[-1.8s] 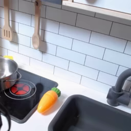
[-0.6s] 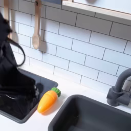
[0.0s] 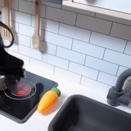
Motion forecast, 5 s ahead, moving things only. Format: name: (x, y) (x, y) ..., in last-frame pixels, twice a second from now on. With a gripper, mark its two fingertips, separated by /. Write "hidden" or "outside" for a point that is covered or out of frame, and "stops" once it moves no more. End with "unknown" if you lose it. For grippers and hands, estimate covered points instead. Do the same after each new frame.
black robot gripper: (0, 90)/(14, 92) (0, 75)/(20, 75) (0, 65)/(23, 63) (1, 58)/(21, 56) (5, 48)/(12, 47) (9, 47)/(14, 46) (12, 48)/(17, 47) (10, 39)/(15, 37) (6, 27)/(11, 26) (4, 22)/(9, 20) (4, 19)/(9, 17)

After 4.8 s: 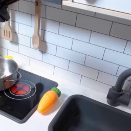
black robot gripper: (3, 21)/(8, 20) (6, 15)/(11, 14) (7, 10)/(12, 8) (4, 6)/(9, 5) outside outside outside outside outside outside (10, 12)/(15, 11)

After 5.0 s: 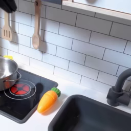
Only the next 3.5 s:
black robot gripper: (10, 12)/(15, 11) (5, 33)/(10, 31) (1, 60)/(7, 58) (0, 79)/(2, 78) outside outside outside outside

